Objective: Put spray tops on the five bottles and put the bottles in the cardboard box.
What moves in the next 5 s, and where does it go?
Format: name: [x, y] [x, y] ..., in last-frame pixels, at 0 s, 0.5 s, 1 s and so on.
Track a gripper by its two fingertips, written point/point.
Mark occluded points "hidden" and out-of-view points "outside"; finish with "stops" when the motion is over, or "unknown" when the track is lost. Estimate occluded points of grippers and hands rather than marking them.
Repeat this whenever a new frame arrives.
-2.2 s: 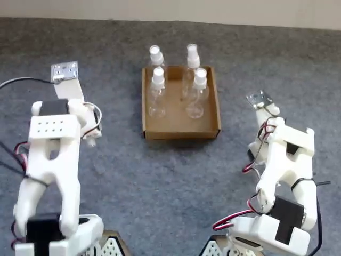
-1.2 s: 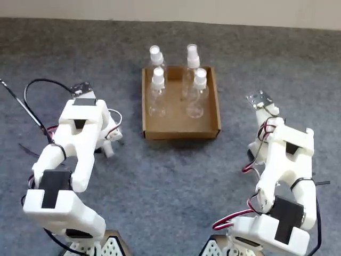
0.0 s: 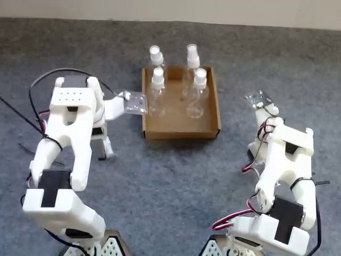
white spray top with tube: [100, 133] hidden hidden [3, 222] hidden hidden hidden hidden hidden hidden [126, 242]
clear plastic bottle: [270, 172] [270, 172] [270, 172] [270, 172] [270, 172] [270, 172] [267, 172] [263, 172] [262, 172] [261, 171] [259, 171]
left gripper: [102, 133]/[101, 159] [100, 134]/[101, 152] [98, 135]/[102, 144] [96, 128]/[101, 130] outside [15, 179]/[25, 177] [44, 159]/[65, 165] [69, 150]/[99, 160] [78, 164]/[108, 174] [80, 175]/[111, 186] [80, 175]/[111, 186]
right gripper: [253, 163]/[275, 157] [252, 162]/[275, 157] [251, 162]/[274, 157] [251, 162]/[274, 157] [251, 162]/[274, 157] [251, 162]/[274, 157] [251, 162]/[275, 158] [250, 161]/[274, 159] [249, 160]/[273, 158] [247, 160]/[271, 157] [244, 160]/[268, 156]

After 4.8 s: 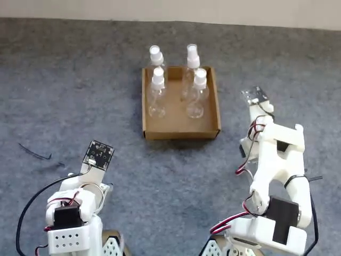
white spray top with tube: [120, 246] [134, 236] [148, 225] [153, 220] [153, 220] [153, 220] [154, 221] [155, 222] [156, 222] hidden [75, 111]
left gripper: [80, 175]/[111, 186] [80, 175]/[111, 186] [80, 175]/[111, 186] [89, 178]/[113, 192] [103, 184]/[116, 203] [118, 190]/[118, 214] [126, 199]/[124, 219] [132, 209]/[130, 222] [139, 201]/[137, 211] [128, 165]/[131, 172] [74, 128]/[83, 126]

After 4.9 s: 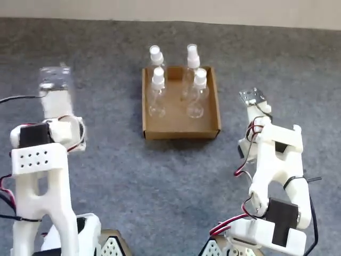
white spray top with tube: [72, 109] [84, 116] [89, 119] [104, 122] [112, 122] [112, 122] [112, 126] [113, 133] hidden hidden [101, 167]
left gripper: [70, 127]/[79, 125] [88, 134]/[97, 129] [93, 137]/[102, 131] [107, 137]/[117, 132] [110, 133]/[123, 134] [111, 125]/[115, 139] [116, 127]/[116, 144] [118, 135]/[118, 151] [112, 139]/[112, 149] [108, 142]/[113, 151] [108, 146]/[118, 152]

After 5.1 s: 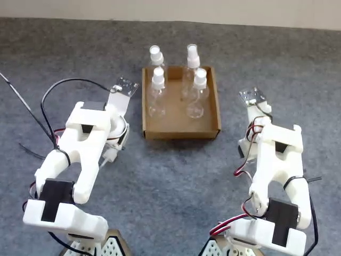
white spray top with tube: [101, 167] [100, 169] [102, 173] [101, 163] [101, 163] [102, 164] [103, 166] [102, 167] [102, 167] [100, 164] [95, 139]
clear plastic bottle: [259, 171] [259, 171] [259, 171] [263, 171] [264, 171] [265, 171] [265, 172] [263, 173] [265, 170] [261, 154] [219, 124]
left gripper: [108, 147]/[119, 152] [107, 149]/[118, 155] [109, 153]/[118, 159] [104, 142]/[114, 146] [104, 142]/[113, 145] [104, 143]/[114, 146] [103, 145]/[114, 147] [102, 145]/[112, 147] [102, 145]/[112, 147] [100, 141]/[110, 143] [91, 111]/[104, 112]
right gripper: [243, 161]/[267, 156] [243, 161]/[267, 156] [243, 161]/[267, 156] [252, 161]/[275, 160] [256, 163]/[278, 163] [259, 166]/[280, 166] [261, 168]/[281, 169] [259, 171]/[278, 172] [257, 172]/[276, 172] [250, 154]/[271, 154] [203, 124]/[230, 117]

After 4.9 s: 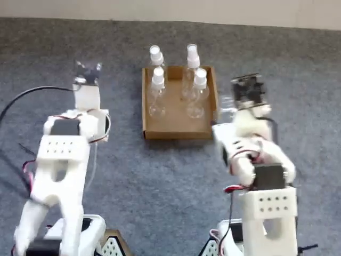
white spray top with tube: [95, 151] [93, 90] [139, 80] [186, 71] [196, 68] [196, 66] [197, 64] [196, 75] [189, 78] [188, 76] [195, 77]
clear plastic bottle: [228, 122] [181, 132] [183, 136] [185, 140] stops
left gripper: [93, 125]/[103, 126] [85, 55]/[107, 55] [136, 47]/[157, 49] [186, 39]/[206, 43] [197, 35]/[217, 40] [198, 33]/[218, 38] [199, 30]/[219, 36] [197, 42]/[217, 47] [188, 48]/[209, 53] [185, 45]/[207, 50] [195, 47]/[216, 53]
right gripper: [212, 122]/[239, 116] [169, 134]/[194, 124] [169, 136]/[195, 125] [169, 138]/[196, 127] stops

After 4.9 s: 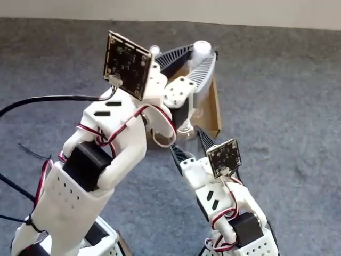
white spray top with tube: [194, 77] [195, 86] [186, 114] [184, 122] [182, 127] [183, 127] [182, 127] [176, 122] [161, 108] [145, 95] [138, 91]
clear plastic bottle: [186, 141] [187, 141] [186, 141] [186, 141] [185, 143] [185, 144] [185, 143] [179, 139] [164, 128] [149, 118] [142, 115]
left gripper: [194, 46]/[215, 52] [195, 57]/[215, 64] [181, 94]/[200, 102] [176, 104]/[202, 115] [164, 92]/[187, 98] [169, 99]/[184, 103] [172, 103]/[187, 110] [167, 109]/[184, 119] [152, 116]/[169, 128] [137, 124]/[154, 137] [131, 129]/[148, 146]
right gripper: [170, 138]/[197, 126] [171, 139]/[197, 127] [170, 139]/[197, 127] [170, 139]/[198, 127] [169, 140]/[195, 128] [169, 141]/[194, 129] [169, 140]/[194, 129] [164, 136]/[189, 124] [149, 126]/[175, 115] [135, 116]/[160, 105] [129, 114]/[154, 103]

